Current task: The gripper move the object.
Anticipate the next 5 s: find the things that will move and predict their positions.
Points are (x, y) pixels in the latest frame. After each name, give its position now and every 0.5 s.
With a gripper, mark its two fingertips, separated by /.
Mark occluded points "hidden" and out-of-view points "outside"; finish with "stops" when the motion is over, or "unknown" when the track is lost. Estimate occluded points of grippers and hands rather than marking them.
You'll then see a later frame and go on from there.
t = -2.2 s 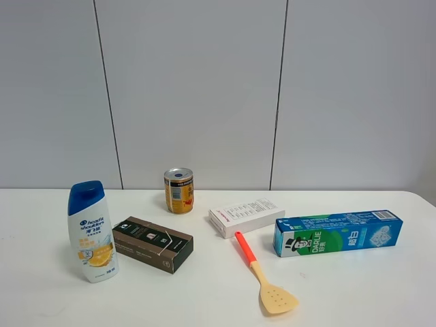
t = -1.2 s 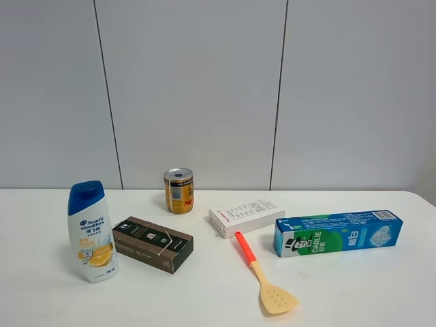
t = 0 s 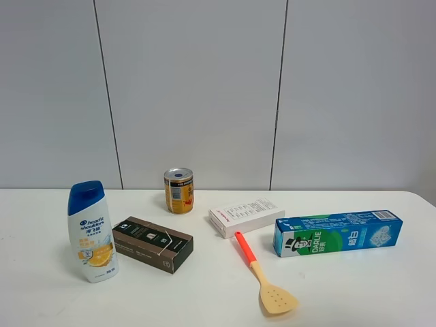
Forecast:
black robot gripper: outside outside (287, 119)/(289, 113) (268, 177)/(269, 167) (257, 201)/(258, 190) (252, 206)/(253, 193) (246, 210)/(248, 197) (243, 214)/(245, 200) (248, 217)/(249, 202) (253, 219)/(253, 204) (254, 224)/(255, 208)

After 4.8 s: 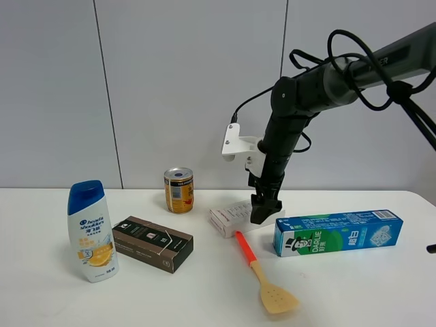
white cardboard box: (247, 217) (247, 217) (246, 216) (246, 215) (246, 214) (246, 214) (245, 217) (247, 197) (249, 178) (256, 122) (248, 104)
black robot gripper: (255, 223)/(256, 208) (252, 225)/(252, 209) (245, 231)/(245, 213) (239, 230)/(242, 213) (232, 229)/(239, 212) (228, 229)/(237, 212) (231, 230)/(240, 214) (231, 209)/(241, 195) (232, 187)/(241, 175) (236, 129)/(246, 122) (225, 111)/(237, 105)

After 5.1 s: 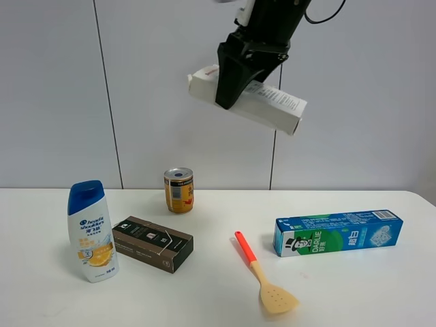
white cardboard box: (247, 99) (185, 119) (163, 195) (171, 239) (170, 267) (166, 285) (166, 293) (166, 300) stops
black robot gripper: (223, 107)/(235, 102) (161, 130)/(178, 121) (142, 213)/(157, 194) (153, 262)/(164, 238) (153, 293)/(162, 266) (149, 311)/(158, 282) (150, 318)/(159, 289) (147, 314)/(159, 278) (108, 161)/(136, 141) outside outside

